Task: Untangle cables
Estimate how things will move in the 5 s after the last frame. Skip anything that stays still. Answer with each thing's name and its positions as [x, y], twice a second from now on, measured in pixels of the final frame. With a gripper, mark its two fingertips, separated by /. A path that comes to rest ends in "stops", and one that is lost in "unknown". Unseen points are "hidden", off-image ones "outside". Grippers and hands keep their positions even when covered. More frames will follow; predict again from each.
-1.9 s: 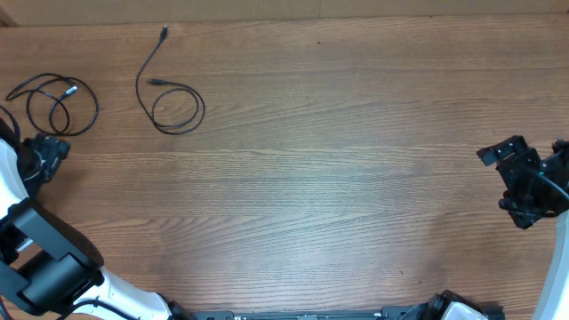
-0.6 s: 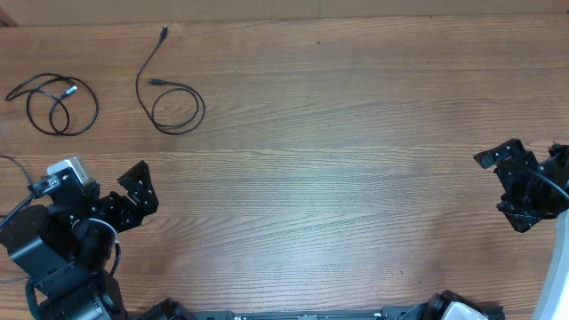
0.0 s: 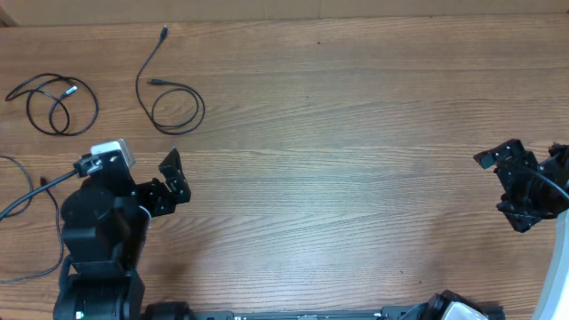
robot's left gripper: [123, 164]/[175, 152] [109, 181]/[162, 163] [116, 203]/[168, 185] [118, 208]/[169, 189] [118, 208]/[169, 189] [114, 211]/[166, 193] [101, 230]/[156, 212] [112, 252]/[165, 234] [109, 270]/[163, 253] stops
robot's right gripper: [477, 159]/[500, 202] [477, 158]/[500, 202] [477, 158]/[500, 202] [477, 158]/[500, 202] [477, 158]/[500, 202] [477, 158]/[500, 202] [477, 158]/[500, 202] [461, 157]/[488, 197] [395, 165]/[433, 191] [387, 168]/[426, 192] [388, 168]/[426, 192]

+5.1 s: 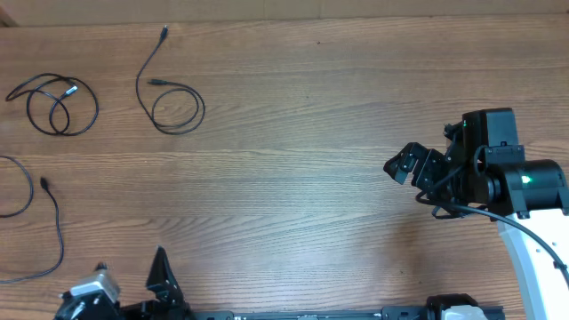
robot's left gripper: [107, 264]/[161, 249] [105, 225]/[154, 212] [138, 175]/[186, 175] [151, 182]/[199, 181] [157, 188]/[202, 187] stops
robot's right gripper: [388, 168]/[426, 191] [388, 168]/[426, 191] [386, 170]/[425, 192] [386, 170]/[425, 192] [386, 170]/[425, 192] [372, 196]/[414, 204] [383, 223]/[424, 218] [413, 204]/[464, 207] [407, 175]/[460, 178] [388, 175]/[437, 173] [382, 172]/[430, 166]

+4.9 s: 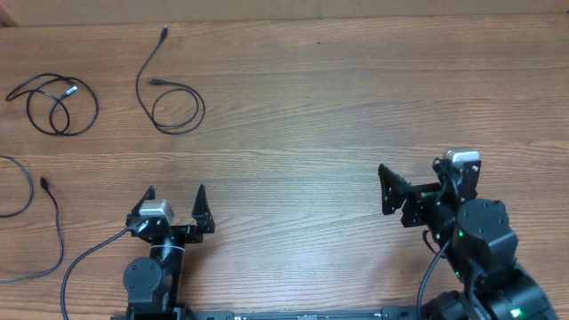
robot's right gripper: [383, 168]/[431, 162] [386, 173]/[433, 168] [397, 169]/[446, 165] [411, 170]/[455, 166] [432, 171]/[470, 178] [430, 174]/[468, 182] [425, 175]/[470, 179] [417, 177]/[463, 177] stops

